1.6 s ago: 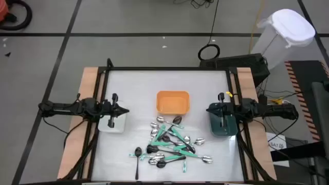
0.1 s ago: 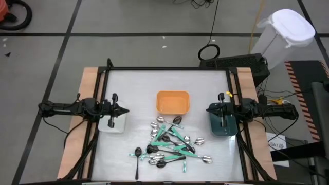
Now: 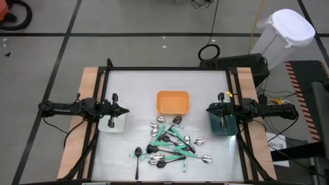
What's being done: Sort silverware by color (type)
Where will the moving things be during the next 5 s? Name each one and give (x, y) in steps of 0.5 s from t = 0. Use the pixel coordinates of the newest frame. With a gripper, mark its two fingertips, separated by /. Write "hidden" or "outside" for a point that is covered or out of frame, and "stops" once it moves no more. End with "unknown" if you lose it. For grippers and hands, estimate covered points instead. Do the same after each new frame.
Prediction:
robot's right gripper: (205, 112)/(205, 112) (205, 112)/(205, 112) (205, 112)/(205, 112) (205, 112)/(205, 112) (205, 112)/(205, 112) (205, 112)/(205, 111) (205, 111)/(205, 110) (208, 105)/(208, 105) (208, 90)/(208, 90) (203, 79)/(203, 79) (191, 87)/(191, 87)

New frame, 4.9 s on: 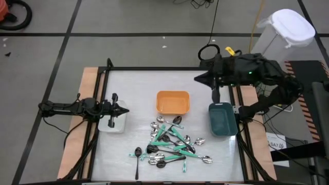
robot's left gripper: (130, 112)/(130, 112) (130, 112)/(130, 112) (122, 105)/(122, 105) (122, 92)/(122, 92) (144, 101)/(144, 101) (146, 124)/(146, 124) (141, 131)/(141, 131) (137, 128)/(137, 128) stops
robot's right gripper: (193, 82)/(193, 82) (190, 102)/(190, 101) (187, 111)/(188, 111) (186, 115)/(186, 115) (186, 118)/(186, 118) (181, 132)/(181, 132) (184, 136)/(184, 136) (178, 127)/(178, 127) (168, 133)/(169, 130) stops

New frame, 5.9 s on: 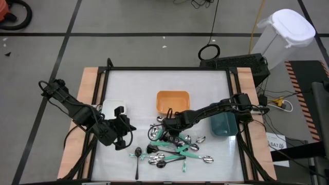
silver spoon with green-white patterned handle: (164, 132) (162, 132) (163, 120) (171, 110) (180, 104) (191, 96) (205, 95) (212, 104) (219, 113) (223, 116) (224, 119)
robot's left gripper: (136, 129)/(136, 129) (137, 129)/(137, 129) (135, 119)/(135, 119) (138, 111)/(139, 115) (139, 103)/(141, 108) (140, 98)/(143, 103) (142, 99)/(144, 103) (142, 101)/(144, 106) (142, 104)/(144, 109) stops
robot's right gripper: (172, 132)/(172, 131) (170, 131)/(170, 130) (173, 122)/(173, 121) (178, 111)/(179, 110) (190, 108)/(190, 106) (201, 100)/(201, 99) (211, 103)/(212, 102) (215, 120)/(216, 119) (223, 124)/(224, 124) (228, 123)/(229, 122) (229, 126)/(230, 126)

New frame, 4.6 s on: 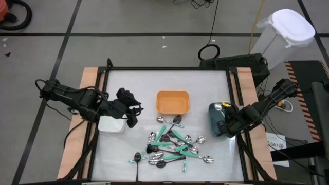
silver spoon with green-white patterned handle: (224, 116) (224, 119) (222, 120) (219, 120) stops
robot's left gripper: (142, 104)/(144, 108) (144, 105)/(146, 110) (146, 106)/(148, 111) (146, 106)/(149, 111) (146, 107)/(149, 111) (146, 109)/(148, 113) (140, 121)/(143, 125) (132, 141)/(136, 146) (129, 160)/(135, 163) (131, 169)/(138, 170) (132, 167)/(140, 168)
robot's right gripper: (228, 123)/(229, 123) (228, 126)/(230, 126) (226, 126)/(227, 126) (225, 126)/(227, 126) (221, 127)/(225, 126) (203, 124)/(206, 122) (190, 133)/(193, 131) (187, 135)/(189, 133) (186, 133)/(188, 131) (190, 143)/(192, 140) (195, 146)/(196, 142)

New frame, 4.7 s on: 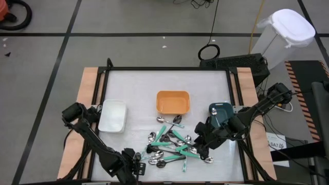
black spoon: (137, 168) (138, 167) (139, 165) (140, 164) (148, 153) (155, 134) (150, 120) (135, 108) (121, 103) (109, 103) (113, 111)
robot's left gripper: (132, 168)/(139, 169) (132, 167)/(139, 168) (136, 166)/(137, 166) (139, 164)/(139, 164) (152, 150)/(152, 150) (158, 131)/(158, 131) (158, 118)/(158, 118) (140, 108)/(140, 108) (123, 92)/(123, 92) (112, 101)/(112, 101) (114, 112)/(114, 112)
robot's right gripper: (193, 146)/(194, 142) (195, 146)/(196, 142) (195, 146)/(196, 142) (195, 147)/(196, 143) (190, 146)/(191, 142) (192, 144)/(193, 140) (192, 137)/(193, 133) (192, 134)/(192, 131) (191, 131)/(192, 128) (190, 125)/(192, 122) (190, 122)/(192, 119)

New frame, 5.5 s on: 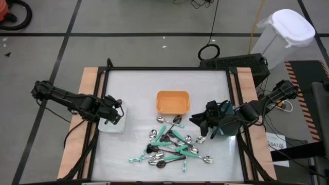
black spoon: (113, 112) (113, 110) (113, 110) (113, 111) (114, 113) (114, 115) (114, 117) stops
robot's left gripper: (113, 112)/(113, 112) (113, 111)/(114, 111) (113, 111)/(114, 112) (112, 110)/(113, 111) (113, 112)/(114, 113) (113, 115)/(114, 115) (112, 114)/(115, 117) (119, 112)/(123, 114) (126, 115)/(130, 118) (135, 136)/(137, 141) (134, 152)/(136, 161)
robot's right gripper: (189, 119)/(191, 116) (189, 119)/(191, 116) (189, 119)/(191, 116) (189, 119)/(191, 116) (189, 119)/(191, 116) (190, 119)/(192, 116) (190, 119)/(192, 116) (190, 120)/(192, 118) (191, 145)/(193, 141) (186, 152)/(189, 150) (186, 152)/(189, 150)

